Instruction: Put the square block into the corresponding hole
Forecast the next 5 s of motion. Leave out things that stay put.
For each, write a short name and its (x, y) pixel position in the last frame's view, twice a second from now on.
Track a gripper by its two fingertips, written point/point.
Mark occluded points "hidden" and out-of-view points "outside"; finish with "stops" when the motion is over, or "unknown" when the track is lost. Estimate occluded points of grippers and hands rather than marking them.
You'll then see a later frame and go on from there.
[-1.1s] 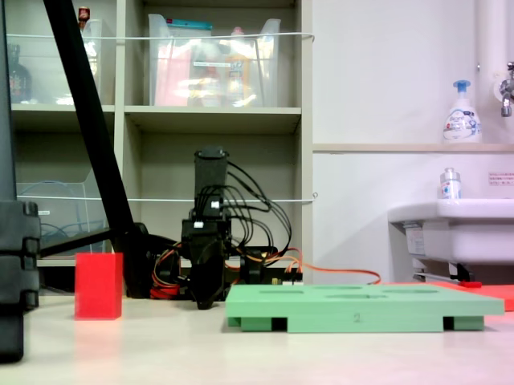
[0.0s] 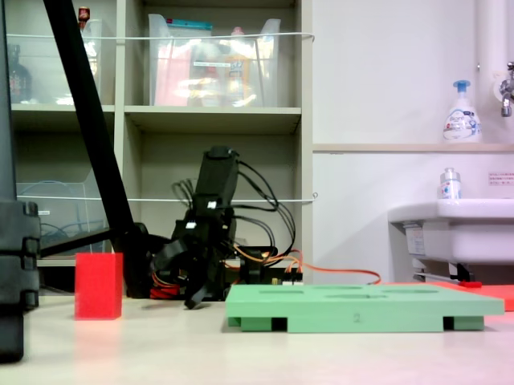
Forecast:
red square block: (99, 286) (99, 286) (99, 286) (99, 286) (99, 286) (101, 286) (108, 279) (181, 222) (246, 235) (275, 251) (280, 260)
gripper: (191, 342)/(197, 320) (181, 278)/(189, 269) (169, 231)/(174, 228) (157, 245)/(156, 252) (152, 262)/(150, 272) (149, 278)/(147, 287) (151, 267)/(149, 274) (188, 228)/(209, 226) (223, 238)/(259, 237) (242, 249)/(283, 249) (246, 253)/(286, 255)

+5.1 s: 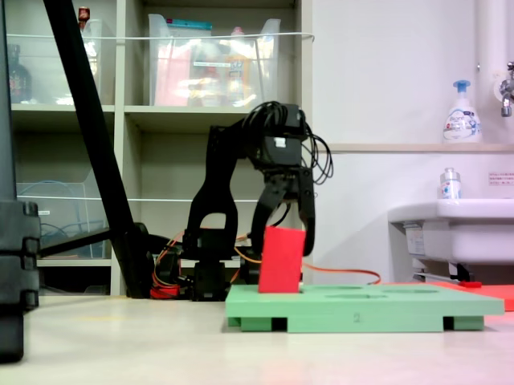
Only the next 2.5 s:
red square block: (281, 261) (285, 274) (284, 284) stops
gripper: (246, 256)/(286, 258) (252, 268)/(293, 273) (231, 256)/(298, 265) (215, 194)/(277, 172) (198, 248)/(217, 228) (211, 334)/(216, 309)

